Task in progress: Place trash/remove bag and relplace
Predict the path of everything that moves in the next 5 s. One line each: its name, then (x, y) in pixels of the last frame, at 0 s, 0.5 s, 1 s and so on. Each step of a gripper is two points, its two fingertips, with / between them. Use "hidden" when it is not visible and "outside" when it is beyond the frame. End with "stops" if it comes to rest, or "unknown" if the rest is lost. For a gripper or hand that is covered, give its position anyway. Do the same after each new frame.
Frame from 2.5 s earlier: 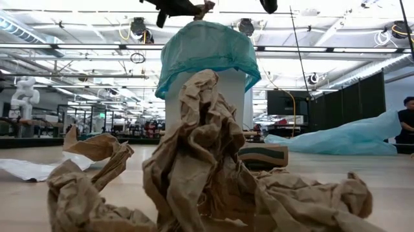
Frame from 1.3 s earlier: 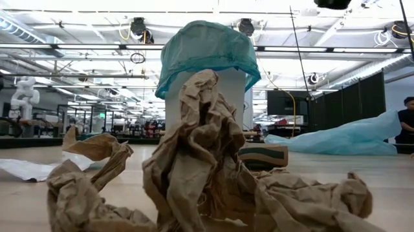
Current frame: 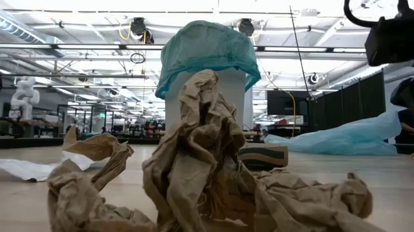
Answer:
brown paper wad: hidden hidden (383, 103) hidden (214, 13) hidden hidden hidden hidden hidden hidden
robot's left gripper: outside outside outside outside outside outside outside outside (146, 36)/(147, 30) (103, 92)/(111, 79) (92, 129)/(111, 113)
robot's right gripper: outside outside (371, 100)/(371, 101) outside (218, 6)/(218, 6) (208, 31)/(209, 33) (206, 27)/(209, 33) (211, 5)/(212, 14) outside outside outside

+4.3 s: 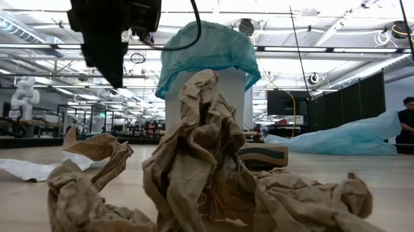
flat white and brown packaging: (52, 167) (52, 167) (52, 167) (51, 167) (51, 168) (51, 168) (55, 168) (59, 167) (60, 167) (61, 167) (66, 166)
robot's left gripper: (120, 75)/(122, 64) (89, 126)/(106, 110) (87, 132)/(104, 118) (84, 121)/(98, 109) (66, 146)/(85, 132) (75, 146)/(94, 130) (100, 139)/(110, 129) (111, 128)/(111, 128) (102, 137)/(115, 124) (114, 143)/(130, 126) (117, 152)/(134, 133)

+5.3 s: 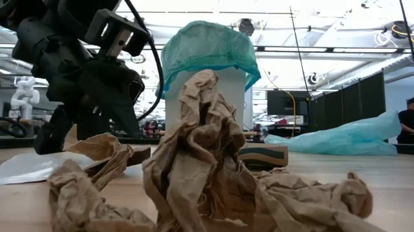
flat white and brown packaging: (66, 166) (66, 167) (117, 91) (165, 21) hidden hidden hidden hidden hidden hidden hidden
robot's left gripper: (123, 144)/(137, 123) (116, 152)/(129, 132) (140, 138)/(140, 138) outside outside (200, 20)/(200, 20) (198, 24)/(201, 18) outside outside stops
robot's right gripper: outside outside outside outside outside outside (242, 1)/(245, 9) (249, 26)/(251, 35) (262, 86)/(264, 103) (261, 109)/(266, 127) (255, 131)/(262, 149)

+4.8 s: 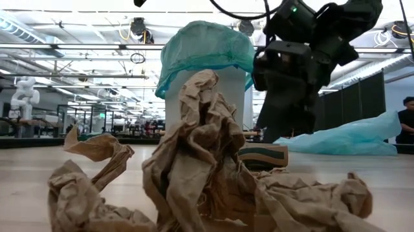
cardboard piece with black stripe: (257, 157) (257, 157) (237, 110) hidden (217, 19) hidden hidden hidden hidden hidden hidden
robot's left gripper: outside outside outside outside outside outside outside outside (182, 4)/outside (191, 23)/(192, 13) (190, 50)/(190, 41)
robot's right gripper: (259, 128)/(265, 143) (260, 144)/(266, 160) (256, 137)/(256, 138) outside (223, 4)/(223, 4) (213, 33)/(214, 35) (211, 31)/(214, 34) (210, 28)/(213, 32) (216, 4)/(218, 9) outside outside

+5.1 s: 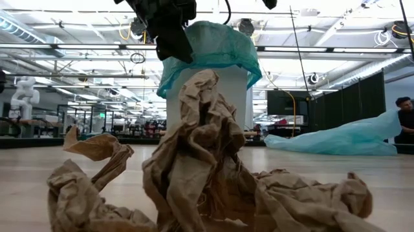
large crumpled brown paper: (204, 175) (204, 175) (204, 175) (204, 175) (204, 175) (204, 175) (204, 175) (204, 175) (204, 175) (204, 175) (192, 172)
robot's left gripper: (191, 51)/(192, 42) (195, 60)/(195, 50) (198, 59)/(198, 49) (185, 80)/(185, 71) (197, 36)/(197, 23) outside outside outside outside outside outside
robot's right gripper: outside outside outside outside outside/(244, 6) (248, 0)/(248, 13) outside/(252, 19) outside/(232, 18) (267, 52)/(221, 93) (246, 44)/(205, 87) (226, 88)/(189, 125)

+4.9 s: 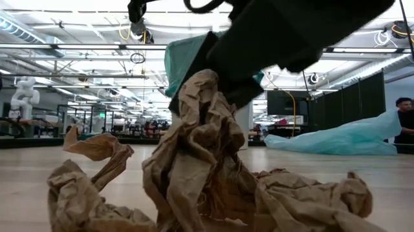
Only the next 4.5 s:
large crumpled brown paper: (204, 175) (142, 157) (162, 2) (206, 1) (212, 40) hidden hidden hidden hidden hidden
robot's left gripper: outside outside outside outside outside outside outside (176, 32)/(177, 22) (176, 77)/(175, 68) (180, 99)/(177, 90)
robot's right gripper: (228, 74)/(191, 112) (190, 105)/(188, 108) outside outside (220, 31)/(220, 31) (214, 32)/(215, 34) (215, 18)/(217, 23) outside outside outside

